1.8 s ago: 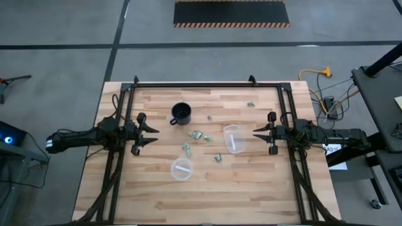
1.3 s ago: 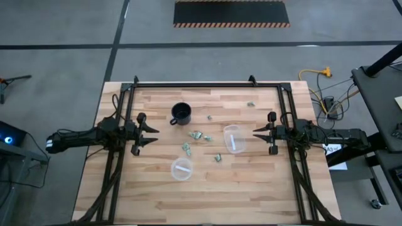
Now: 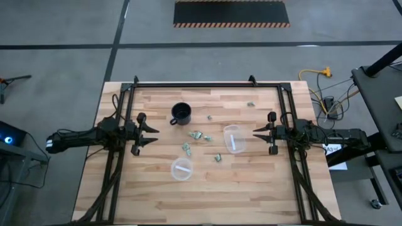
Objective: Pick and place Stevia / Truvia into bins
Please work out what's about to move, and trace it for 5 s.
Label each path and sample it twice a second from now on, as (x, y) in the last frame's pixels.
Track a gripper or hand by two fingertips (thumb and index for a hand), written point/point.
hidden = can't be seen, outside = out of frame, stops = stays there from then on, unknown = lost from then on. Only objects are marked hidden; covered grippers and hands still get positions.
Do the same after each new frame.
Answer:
human hand: outside (35, 186)/(41, 190) (53, 137)/(58, 140) (67, 90)/(72, 92) (61, 56)/(66, 58) (53, 6)/(57, 8) outside outside outside outside outside
robot's right gripper: (253, 134)/(253, 132) (253, 134)/(253, 132) (271, 117)/(272, 114) (299, 102)/(301, 100) (281, 88)/(283, 86) (273, 97)/(276, 96) (264, 98)/(266, 97) (258, 110)/(258, 108) (253, 108)/(254, 105) (253, 108)/(253, 101) (254, 108)/(256, 99)

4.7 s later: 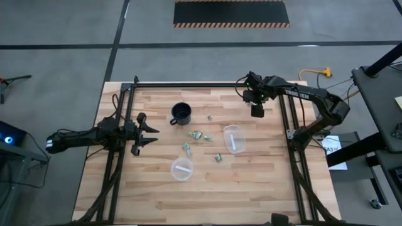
green sweetener packet: (251, 104) hidden hidden hidden hidden hidden hidden (237, 111) (235, 117) (233, 123) (234, 132)
robot's right gripper: (253, 108)/(254, 100) (252, 110)/(254, 102) (248, 109)/(250, 101) (248, 111)/(249, 104) (250, 108)/(252, 102) (249, 106)/(249, 106) (239, 102)/(239, 102) (233, 108)/(233, 108) (236, 118)/(236, 118) (232, 123)/(232, 123) (233, 134)/(233, 134)

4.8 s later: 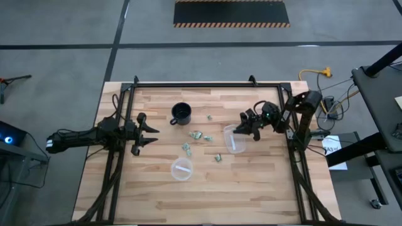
green sweetener packet: (234, 131) (234, 136) (234, 137) (234, 137) (232, 137) (231, 135) (233, 137) (234, 139) stops
robot's right gripper: (233, 132)/(233, 132) (233, 138)/(233, 137) (232, 138)/(232, 138) (232, 138)/(232, 138) (233, 141)/(231, 137) (234, 143)/(229, 136) (235, 142)/(230, 136) (234, 141)/(233, 141) (234, 143)/(233, 141) (235, 145)/(230, 138) (233, 143)/(232, 142)

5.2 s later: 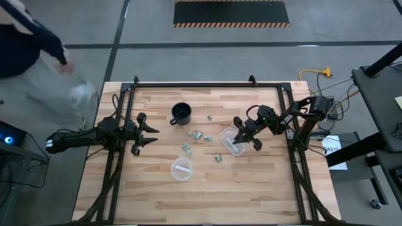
human hand: (62, 72)/(69, 74) (48, 137)/(53, 135) (24, 174)/(29, 167) outside outside outside outside outside outside outside outside
robot's left gripper: (159, 132)/(158, 138) (159, 132)/(158, 138) (159, 132)/(158, 138) (157, 130)/(156, 136) (155, 127)/(154, 133) (165, 119)/(164, 124) (191, 125)/(191, 130) (210, 132)/(210, 137) (220, 135)/(220, 140) (221, 135)/(221, 140) (225, 135)/(226, 140)

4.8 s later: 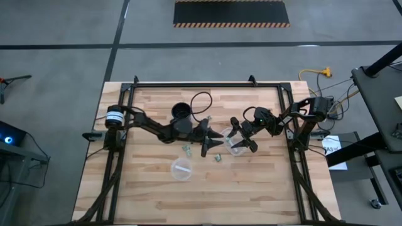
robot's left gripper: (224, 136)/(224, 141) (226, 135)/(226, 140) (226, 135)/(226, 140) (226, 135)/(226, 140) (226, 135)/(227, 140) (227, 135)/(227, 140) (228, 135)/(228, 140) (228, 134)/(229, 139) (223, 135)/(223, 140) (208, 132)/(208, 138) (185, 130)/(185, 136)

